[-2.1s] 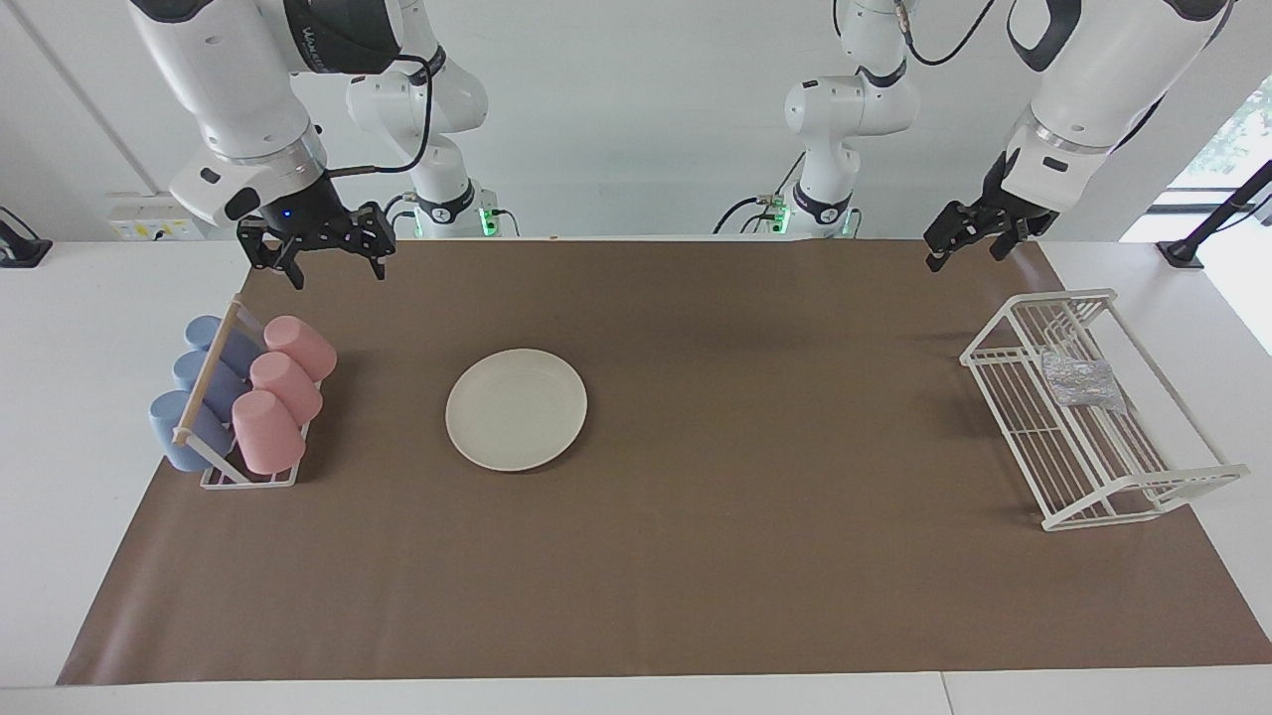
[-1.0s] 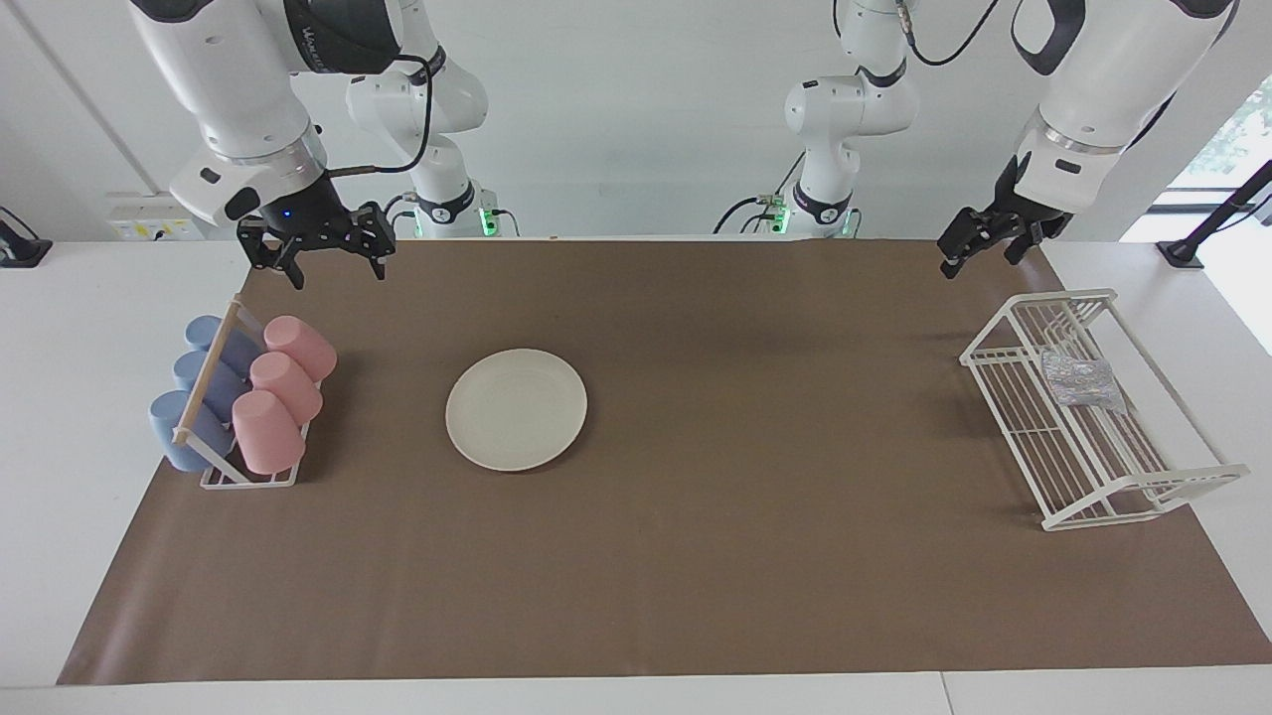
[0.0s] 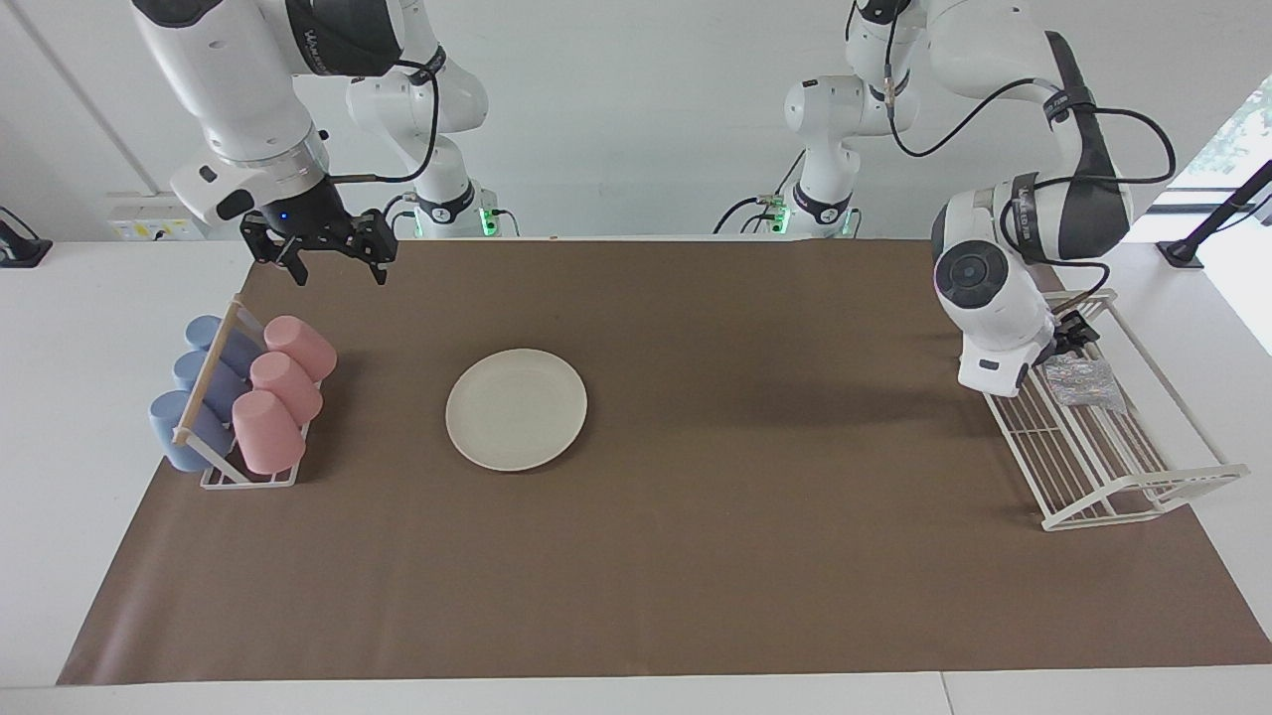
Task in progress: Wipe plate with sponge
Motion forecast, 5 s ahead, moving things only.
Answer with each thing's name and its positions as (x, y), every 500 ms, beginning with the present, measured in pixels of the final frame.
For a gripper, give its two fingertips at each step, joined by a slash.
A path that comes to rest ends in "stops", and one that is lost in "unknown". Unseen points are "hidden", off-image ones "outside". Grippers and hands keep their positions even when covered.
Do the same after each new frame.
silver mesh sponge: (1081, 381) (1083, 381) (1085, 381) (1088, 380) (1091, 383) (998, 373) (894, 358) (827, 343) (771, 323) (726, 298) (710, 298)
robot's left gripper: (1012, 380)/(1075, 351) (1014, 387)/(1074, 359) (1028, 383)/(1065, 366) (1049, 375)/(1052, 374) (1053, 372)/(1056, 371) (984, 353)/(986, 352) (900, 339)/(902, 338) (834, 328)/(835, 328) (778, 292)/(779, 293) (742, 271)/(742, 273) (727, 268)/(728, 270)
robot's right gripper: (306, 281)/(380, 281) (310, 280)/(383, 280) (312, 280)/(386, 280) (314, 280)/(388, 280) (320, 277)/(392, 282) (374, 263)/(441, 279) (427, 247)/(482, 274) (486, 238)/(529, 272) (548, 231)/(588, 267) (643, 260)/(679, 300) (685, 255)/(722, 292)

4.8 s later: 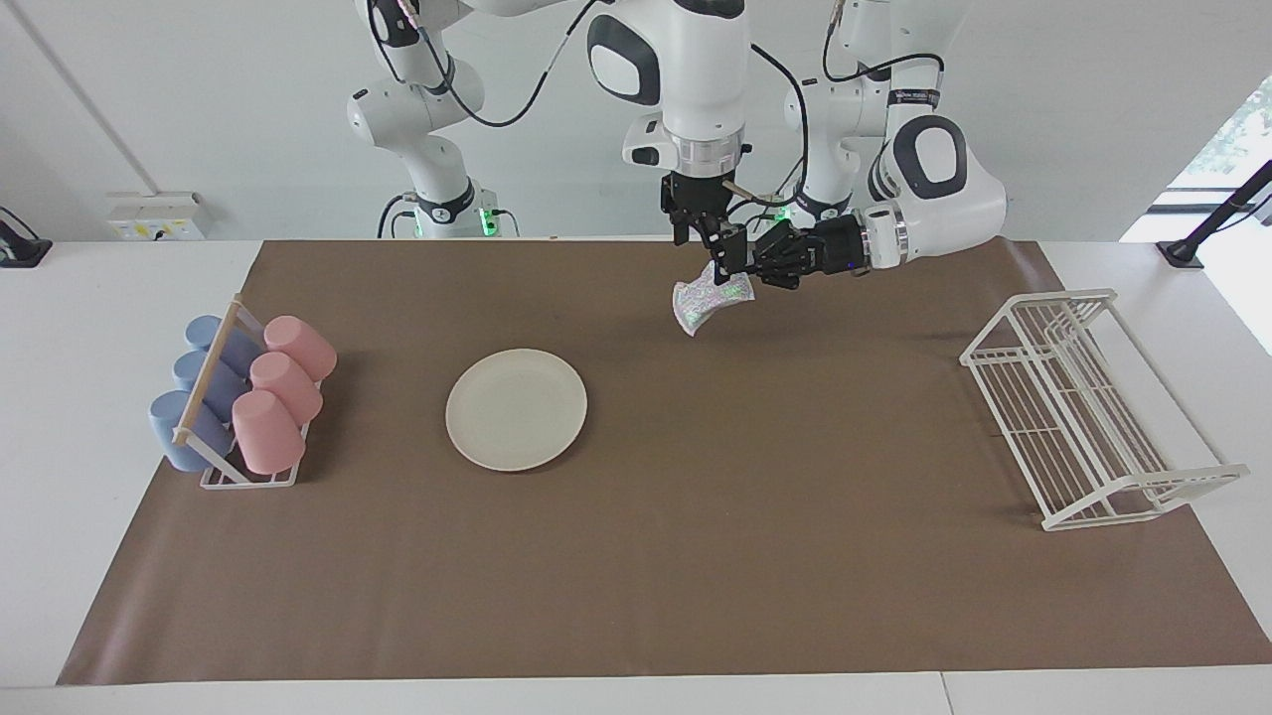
silver mesh sponge: (712, 298) (706, 298) (706, 296) (704, 294) (705, 293) (706, 292) (668, 311) (623, 333) (580, 350) (555, 375) (540, 392)
robot's left gripper: (730, 269)/(730, 270) (725, 266)/(726, 268) (726, 264)/(726, 266) (725, 264)/(726, 266) (725, 263)/(726, 265) (725, 257)/(727, 269) (733, 240)/(738, 282) (746, 251)/(753, 291) (769, 285)/(795, 314) (813, 306)/(857, 324) (829, 311)/(876, 327)
robot's right gripper: (684, 246)/(722, 283) (690, 269)/(723, 306) (676, 269)/(707, 306) (686, 273)/(715, 307) (698, 292)/(705, 300) (700, 296)/(703, 300) (656, 323)/(659, 328) (618, 339)/(620, 343) (538, 369)/(541, 373) (544, 385)/(547, 388) (539, 395)/(542, 398)

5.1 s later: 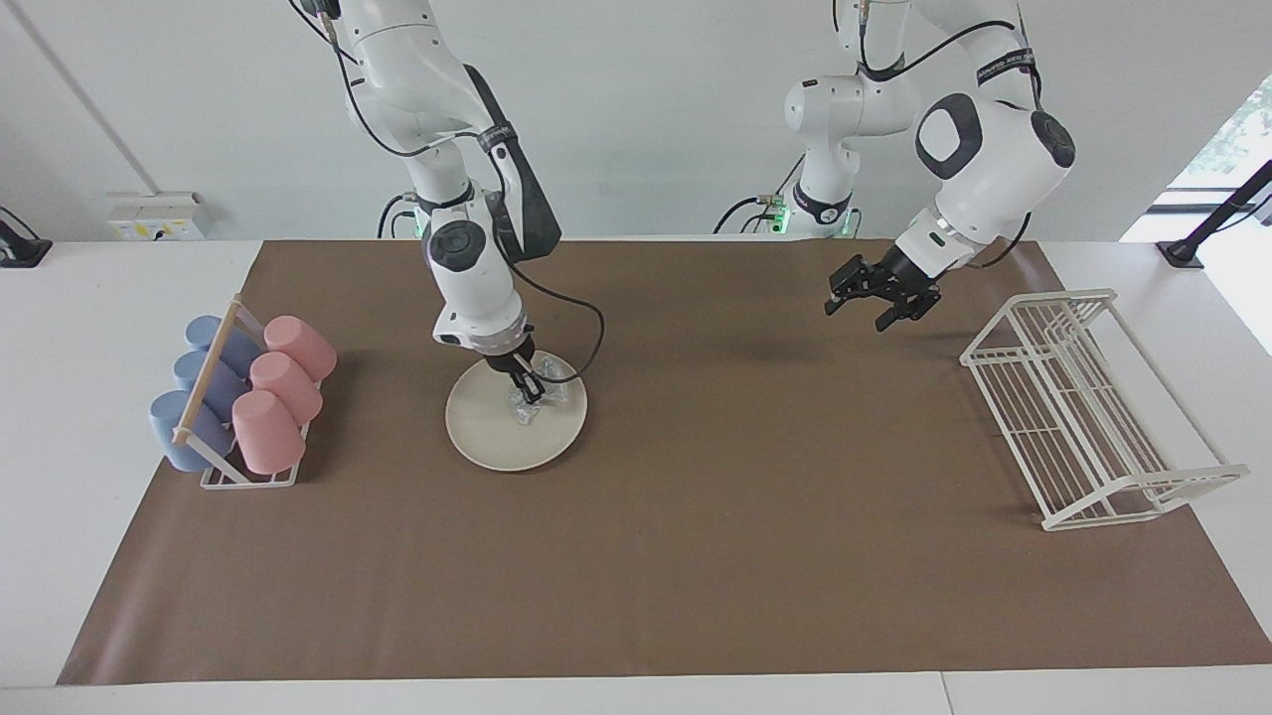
silver mesh sponge: (537, 395) (503, 403) (500, 407) (555, 388) (534, 399) (512, 405) (563, 387) (580, 363) (621, 312) (657, 292) (666, 286)
robot's left gripper: (829, 311)/(876, 327) (830, 312)/(876, 326) (831, 313)/(877, 327) (832, 315)/(879, 328) (833, 316)/(879, 329) (833, 317)/(880, 330) (834, 317)/(880, 330) (833, 317)/(880, 330) (808, 310)/(841, 324) (765, 279)/(782, 304) (718, 268)/(736, 298)
robot's right gripper: (526, 399)/(529, 403) (498, 412)/(501, 416) (496, 417)/(499, 420) (552, 396)/(554, 399) (502, 414)/(505, 417) (504, 414)/(507, 417) (558, 394)/(561, 398) (563, 379)/(565, 383) (628, 310)/(631, 315) (655, 294)/(658, 299) (657, 294)/(660, 298)

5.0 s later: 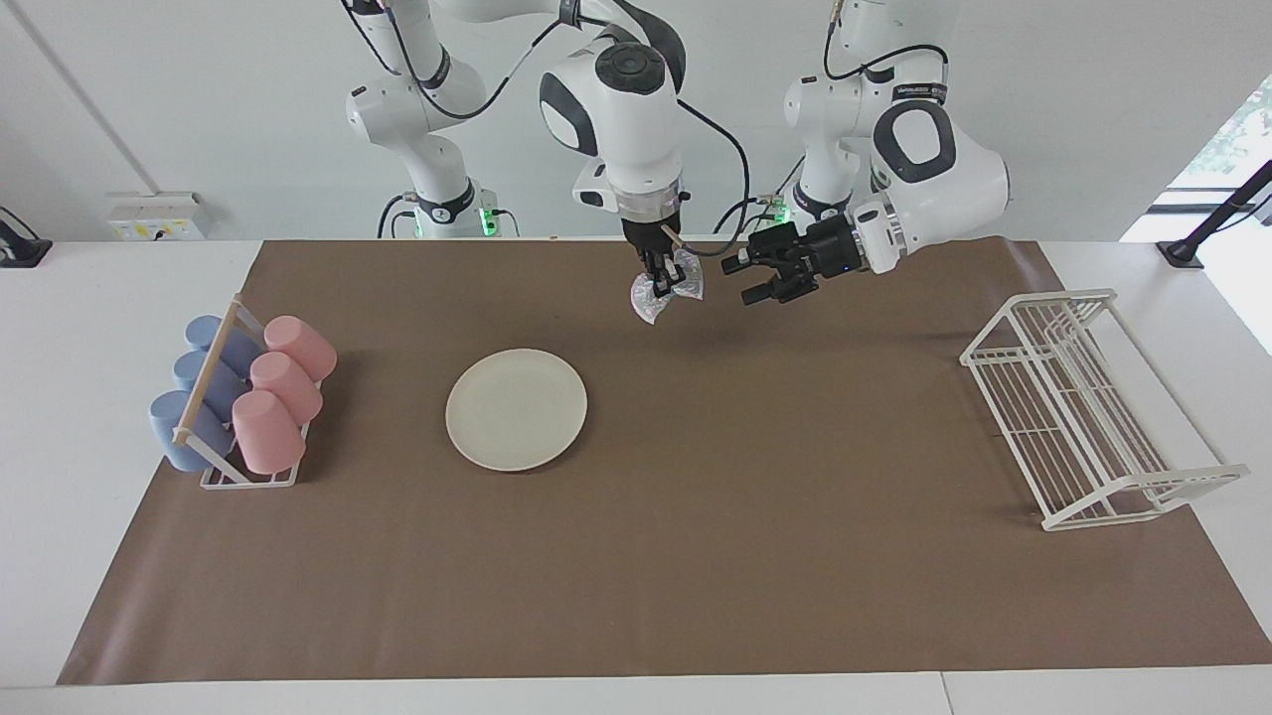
silver mesh sponge: (666, 286) (662, 290) (662, 292) (662, 294) (664, 294) (694, 308) (764, 332) (862, 344) (995, 354) (1077, 367) (1097, 378)
robot's left gripper: (719, 268)/(737, 298) (689, 262)/(705, 291) (678, 272)/(684, 282) (681, 277)/(681, 278) (682, 278)/(683, 279) (706, 292)/(707, 293) (774, 316)/(775, 316) (876, 328)/(879, 327) (977, 325)/(980, 324) (1045, 357)/(1048, 356) (1070, 370)/(1073, 369)
robot's right gripper: (658, 293)/(660, 298) (657, 296)/(659, 300) (656, 298)/(659, 302) (656, 298)/(659, 303) (620, 296)/(642, 325) (509, 313)/(552, 344) (442, 294)/(501, 309) (369, 315)/(437, 312) (366, 302)/(434, 297) (356, 305)/(428, 299) (348, 304)/(420, 300)

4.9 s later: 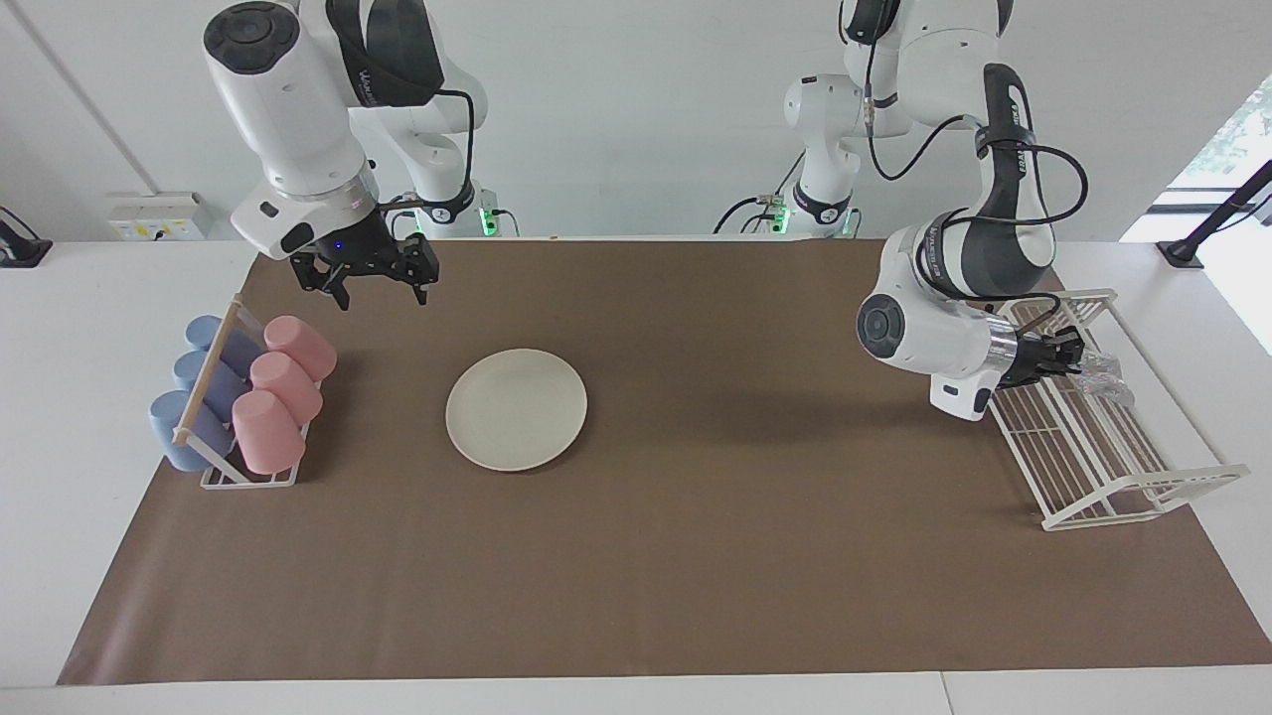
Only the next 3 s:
silver mesh sponge: (1099, 377) (1086, 383) (1078, 385) stops
robot's left gripper: (1071, 367)/(1074, 366) (1058, 375)/(1061, 373) (1030, 389)/(1067, 369) (994, 396)/(1054, 363) (972, 366)/(1030, 337) (969, 281)/(1027, 265) (942, 283)/(999, 273)
robot's right gripper: (348, 306)/(420, 302) (341, 299)/(413, 296) (321, 293)/(393, 292) (254, 285)/(328, 286) stops

